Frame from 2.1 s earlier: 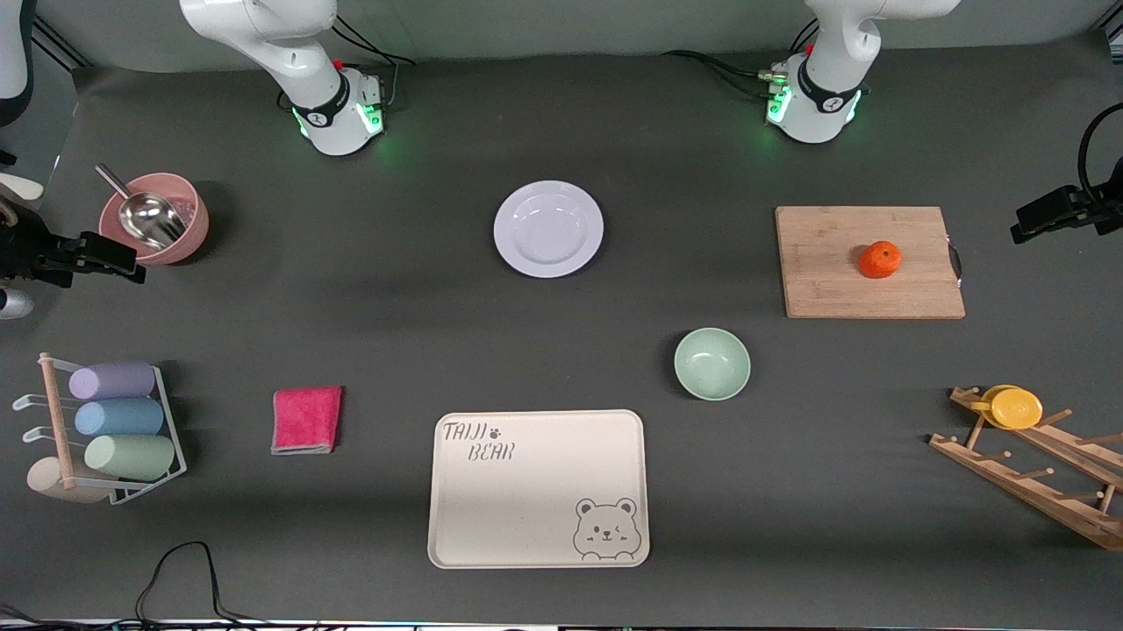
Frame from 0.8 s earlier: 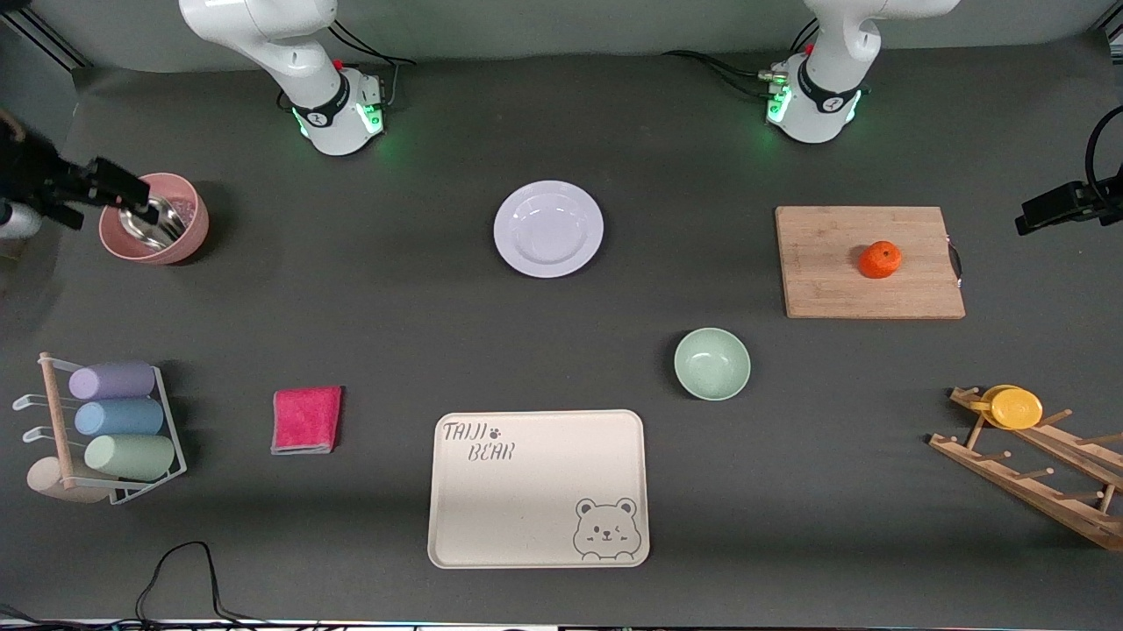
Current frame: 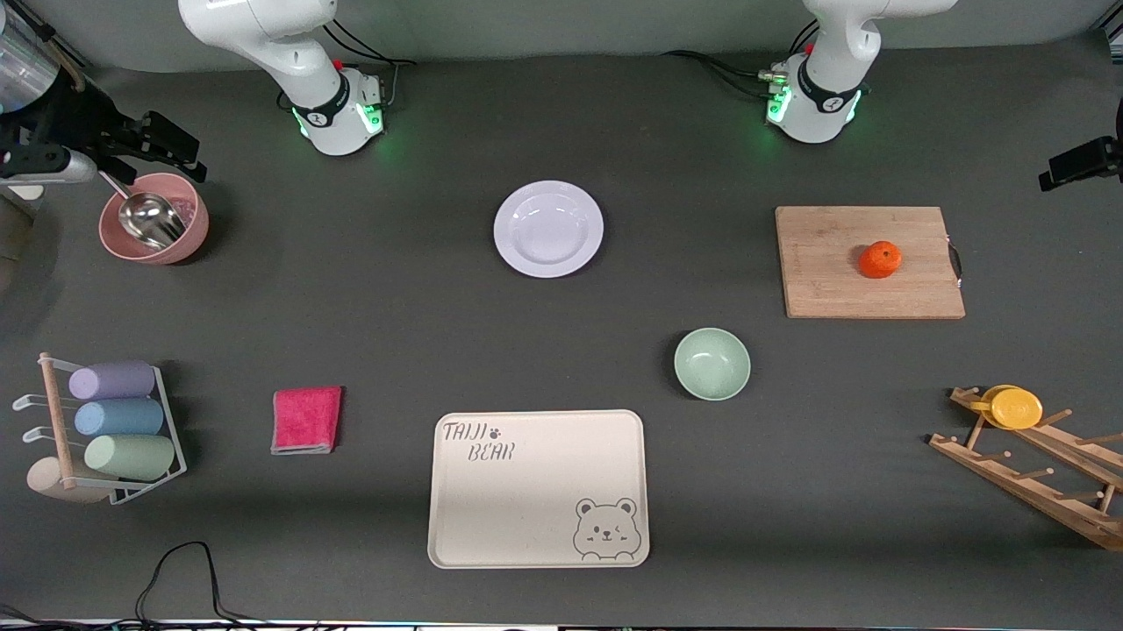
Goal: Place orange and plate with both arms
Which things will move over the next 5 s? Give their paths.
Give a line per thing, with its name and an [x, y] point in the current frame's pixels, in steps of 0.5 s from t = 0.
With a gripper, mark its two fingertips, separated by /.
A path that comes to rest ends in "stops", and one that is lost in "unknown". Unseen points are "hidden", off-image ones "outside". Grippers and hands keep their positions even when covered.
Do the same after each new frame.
orange: [881, 259] [881, 259] [881, 259] [881, 259] [874, 261] [879, 259] [870, 246] [848, 227] [826, 208] [698, 214] [581, 221]
robot's left gripper: [1045, 184]/[1120, 175] [977, 186]/[1040, 180] [902, 250]/[954, 243] [863, 258]/[910, 253] [855, 263]/[895, 258] [858, 263]/[893, 260] [909, 244]/[950, 239] [947, 194]/[998, 190] [816, 206]/[864, 198] [634, 238]/[674, 224] [548, 224]/[585, 211]
robot's right gripper: [138, 179]/[203, 177] [236, 208]/[278, 198] [321, 226]/[349, 209] [371, 239]/[388, 218] [409, 249]/[417, 227] [424, 244]/[428, 225] [426, 241]/[430, 224] stops

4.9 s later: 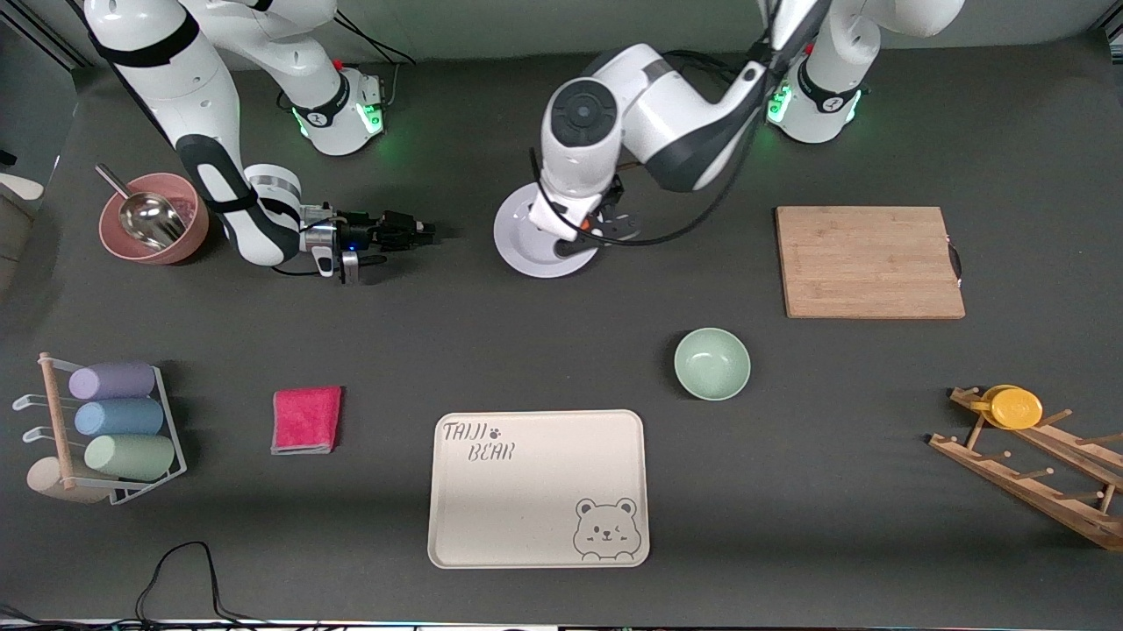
orange: [581, 221] hidden [549, 226] [548, 228] [547, 230] stops
robot's left gripper: [553, 224]/[590, 211] [532, 226]/[565, 215] [533, 231]/[564, 221] [532, 228]/[563, 217] [527, 229]/[567, 214] [537, 241]/[578, 223] [620, 278]/[670, 259] [790, 315]/[849, 299] [938, 312]/[1002, 296] [983, 310]/[1048, 292] [1012, 308]/[1080, 293]
robot's right gripper: [432, 238]/[435, 229] [432, 238]/[435, 230] [432, 239]/[435, 229] [432, 239]/[435, 229] [432, 239]/[435, 229] [436, 241]/[439, 231] [455, 242]/[458, 233] [481, 246]/[485, 236] [505, 244]/[509, 235] [507, 241]/[508, 240] [500, 246]/[500, 245]

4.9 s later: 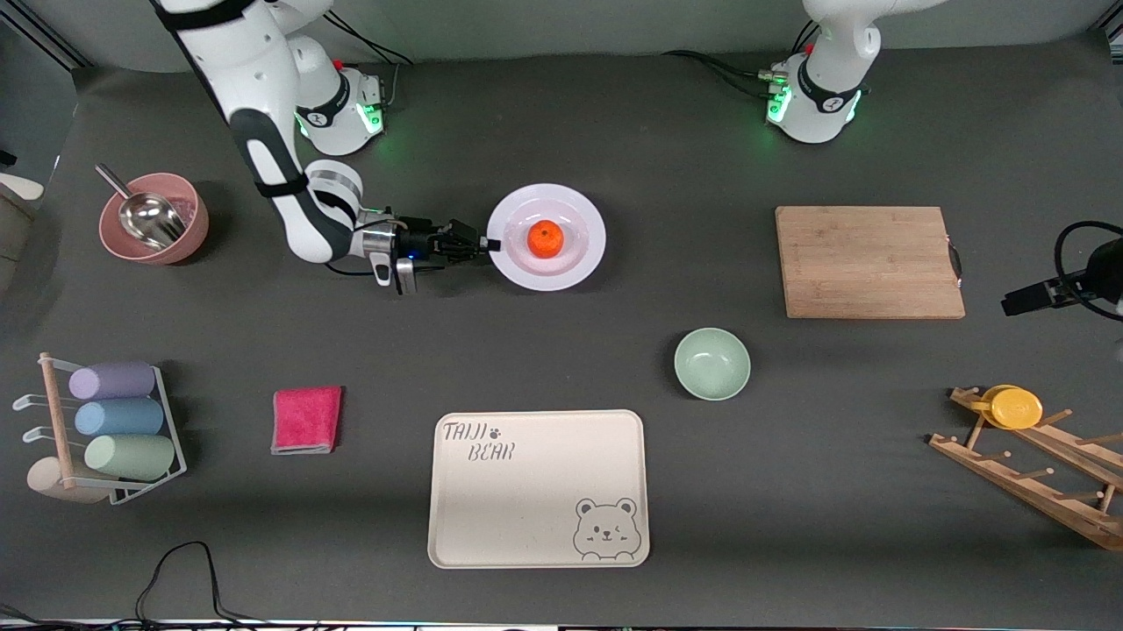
orange: [546, 238] [538, 237] [535, 337] [532, 436] [532, 471] stops
pale lavender plate: [546, 237] [540, 235] [538, 336] [536, 438] [534, 471] stops
robot's left gripper: [1007, 308]/[1075, 293] [1006, 301]/[1077, 290] [995, 291]/[1066, 281] [990, 280]/[1060, 268] [955, 289]/[1024, 276] [951, 288]/[1021, 275] [975, 290]/[1045, 273] [986, 290]/[1056, 269] [999, 291]/[1070, 268] stops
robot's right gripper: [501, 248]/[502, 247] [489, 242]/[489, 241] [480, 339]/[480, 338] [477, 448]/[477, 448] [477, 480]/[477, 480] [481, 478]/[481, 478] [484, 475]/[485, 475] [478, 475]/[483, 472] [422, 474]/[433, 470] [314, 435]/[345, 418] [161, 328]/[214, 312]

